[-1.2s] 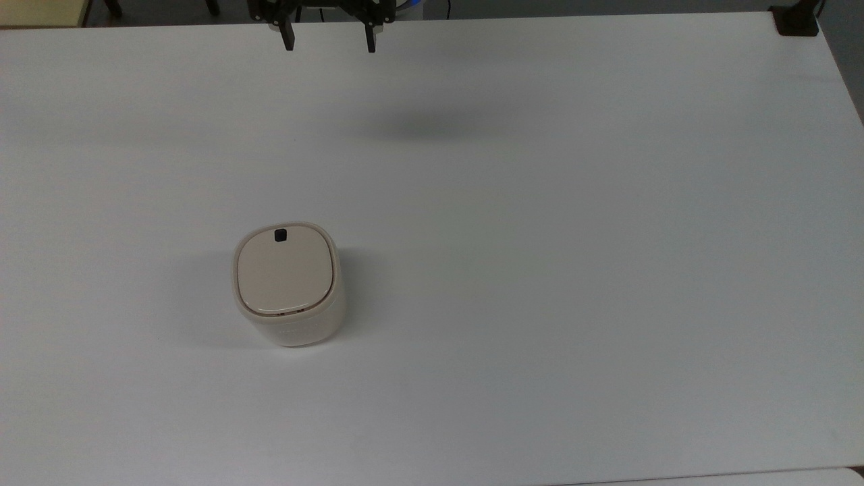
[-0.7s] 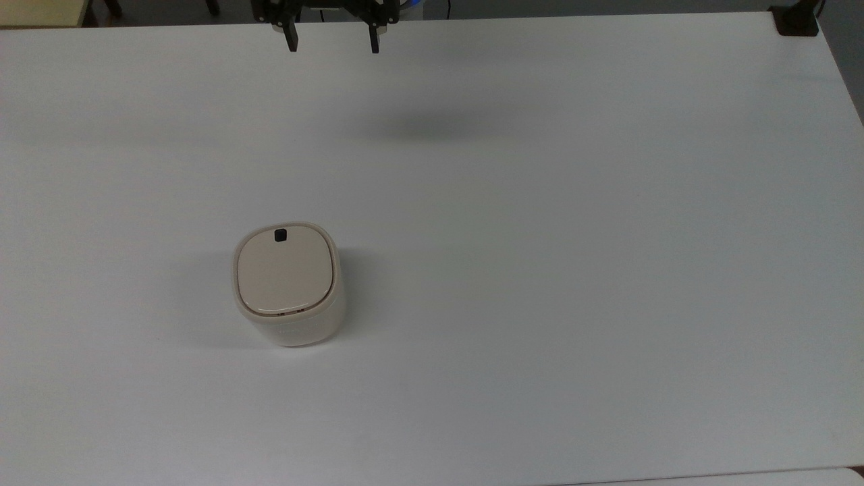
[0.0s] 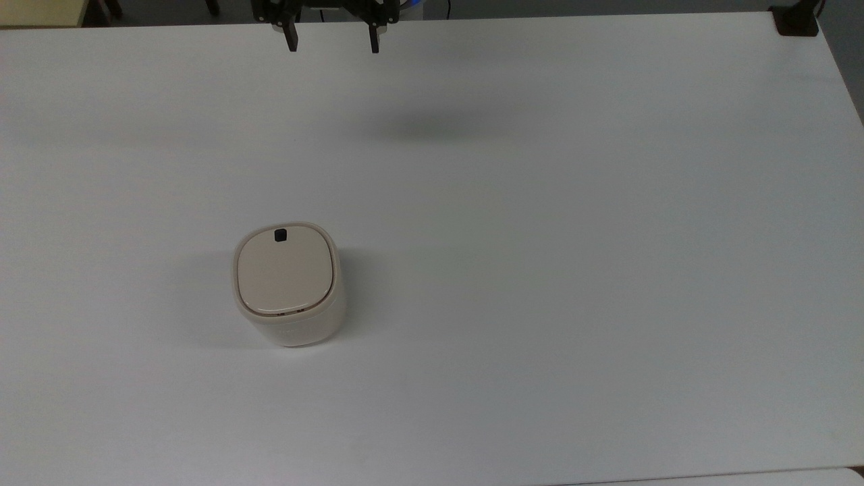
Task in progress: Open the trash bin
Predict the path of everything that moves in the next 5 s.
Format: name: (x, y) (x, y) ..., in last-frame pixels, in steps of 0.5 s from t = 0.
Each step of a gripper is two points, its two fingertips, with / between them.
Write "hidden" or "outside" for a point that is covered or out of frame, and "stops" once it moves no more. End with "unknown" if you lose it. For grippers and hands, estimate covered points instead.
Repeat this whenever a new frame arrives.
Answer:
gripper: (299, 49)/(372, 50) (298, 55)/(372, 45) (301, 69)/(345, 66) (297, 148)/(298, 148) (279, 205)/(280, 206) (284, 237)/(284, 237) (285, 248)/(285, 248) (276, 221)/(276, 221) (291, 130)/(298, 131) (296, 50)/(359, 64) (289, 29)/(362, 38)

